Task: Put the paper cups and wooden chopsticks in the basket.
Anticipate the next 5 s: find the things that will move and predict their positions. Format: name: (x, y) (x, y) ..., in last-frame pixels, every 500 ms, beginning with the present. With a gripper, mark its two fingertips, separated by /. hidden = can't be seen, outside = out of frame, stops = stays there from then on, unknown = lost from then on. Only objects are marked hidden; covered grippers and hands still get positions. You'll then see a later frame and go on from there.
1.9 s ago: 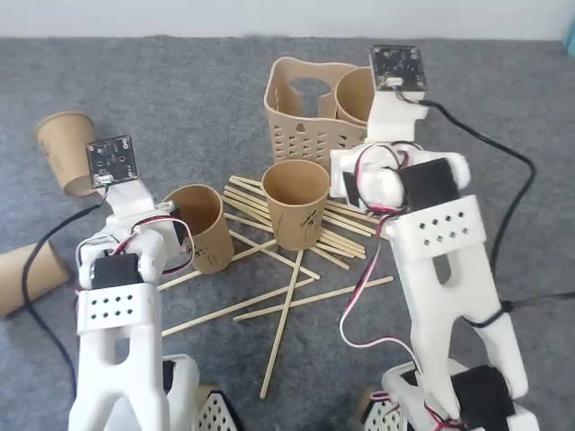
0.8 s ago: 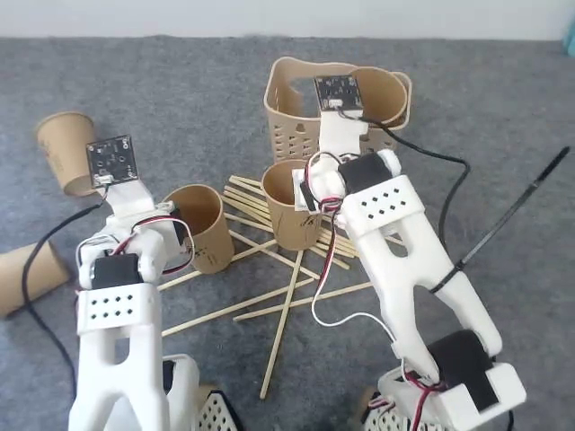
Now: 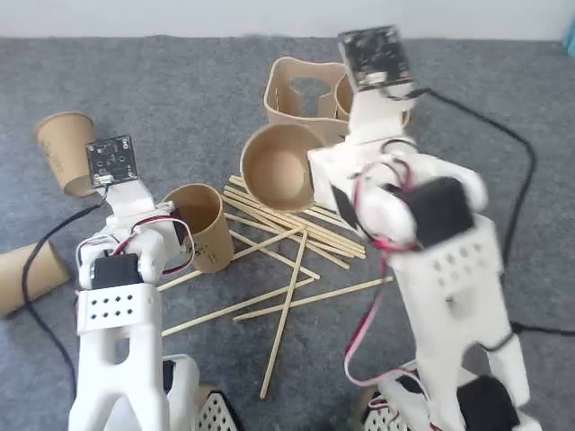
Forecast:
brown paper cup: (284, 169) (370, 77) (385, 73) (379, 85) (372, 99) (369, 104) stops
brown paper cup: (198, 227) (198, 227) (198, 227) (198, 227) (198, 227) (198, 227) (198, 227) (198, 227) (198, 227) (198, 227) (211, 191)
left gripper: (164, 232)/(180, 230) (164, 232)/(180, 230) (164, 232)/(180, 230) (164, 232)/(180, 230) (146, 230)/(162, 226) (121, 219)/(140, 212) (120, 215)/(146, 206) (131, 217)/(155, 208) (150, 221)/(167, 215) (169, 226)/(179, 223) (179, 198)/(188, 195)
right gripper: (322, 170)/(332, 167) (409, 74)/(425, 75) (416, 78)/(428, 79) (414, 85)/(432, 87) (438, 146)/(462, 148) (458, 242)/(476, 246) (453, 275)/(468, 278) (451, 287)/(464, 291) stops

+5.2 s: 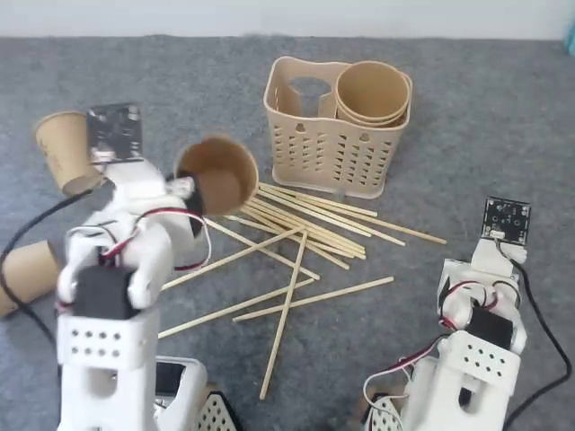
brown paper cup: (217, 176) (261, 110) (318, 80) (374, 50) (370, 60) (378, 66) (372, 93) (370, 99) stops
left gripper: (182, 187)/(191, 184) (214, 115)/(224, 115) (274, 84)/(284, 84) (335, 52)/(344, 54) (333, 63)/(343, 65) (340, 69)/(350, 72) (310, 42)/(355, 34) (108, 63)/(149, 47) outside outside outside

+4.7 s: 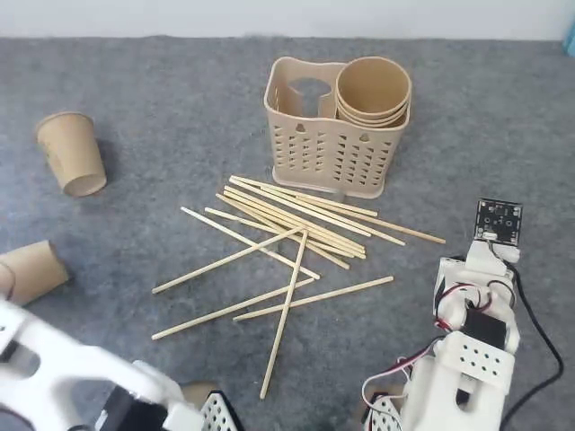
brown paper cup: (25, 278) (39, 281) (53, 284) (56, 287) (56, 271) (60, 274) (78, 285) (89, 278) (96, 274) (97, 273) (109, 273)
left gripper: outside outside (1, 291)/(11, 276) (2, 264)/(24, 247) (0, 277)/(13, 253) (7, 278)/(31, 248) (20, 283)/(38, 259) (37, 270)/(58, 245) (42, 266)/(64, 241) (32, 276)/(48, 250) (54, 276)/(69, 253)

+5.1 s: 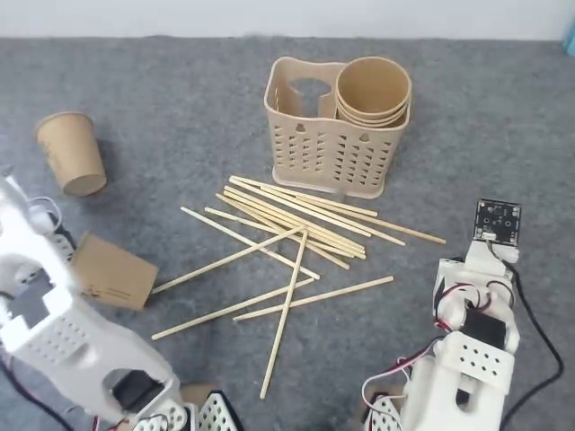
brown paper cup: (111, 273) (131, 274) (139, 277) (140, 269) (136, 254) (135, 209) (174, 123) (266, 37) (338, 41) (355, 62) (368, 87)
left gripper: (60, 276)/(75, 253) (98, 267)/(117, 258) (124, 263)/(147, 258) (137, 256)/(158, 253) (142, 246)/(157, 244) (148, 208)/(161, 207) (185, 122)/(200, 121) (267, 26)/(284, 23) (352, 44)/(369, 42) (364, 69)/(389, 74) (173, 22)/(230, 23)

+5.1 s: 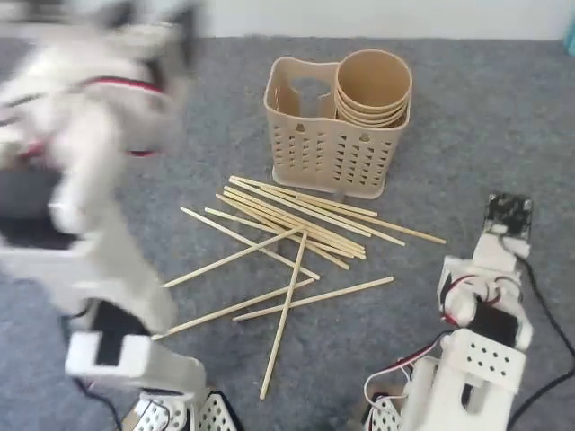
brown paper cup: hidden (72, 153) (72, 153) (75, 158) (83, 171) (91, 184) (102, 206) (109, 234) (90, 233) (113, 198) (172, 152)
left gripper: (126, 9)/(190, 9) (0, 81)/(7, 58) outside (28, 138)/(43, 123) (47, 145)/(65, 133) (67, 152)/(87, 143) (89, 172)/(110, 166) (103, 205)/(124, 200) (88, 215)/(111, 208) (110, 183)/(131, 178) (166, 134)/(183, 133)
right gripper: (454, 277)/(466, 280) (429, 204)/(437, 203) (394, 176)/(400, 176) (380, 171)/(387, 171) (388, 174)/(395, 173) (396, 176)/(404, 175) (403, 178)/(411, 177) (405, 181)/(413, 180) (404, 182)/(412, 181) (420, 207)/(429, 207) (446, 247)/(456, 248)

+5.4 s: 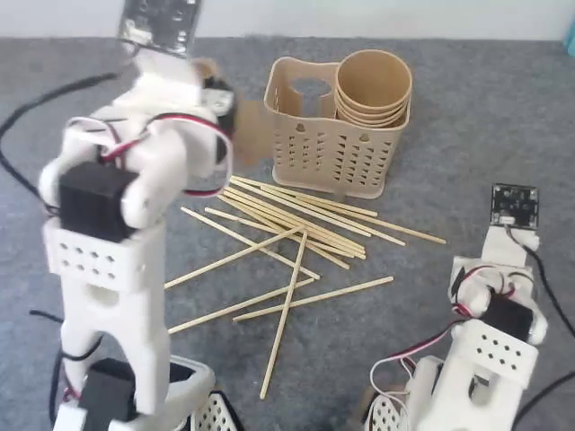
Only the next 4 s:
brown paper cup: (220, 115) (291, 32) (367, 47) (369, 62) (372, 76) (374, 85) stops
left gripper: (211, 94)/(225, 96) (279, 4)/(294, 4) (367, 20)/(383, 21) (300, 16)/(332, 16) (233, 11)/(282, 12) (191, 48)/(244, 48) (187, 146)/(224, 145) (182, 244)/(203, 242) (193, 268)/(211, 268)
right gripper: (466, 279)/(477, 282) (457, 288)/(469, 292) (456, 290)/(468, 294) (454, 292)/(466, 295) (452, 293)/(464, 297) (430, 291)/(442, 293) (378, 281)/(390, 280) (327, 271)/(337, 267) (297, 271)/(308, 265)

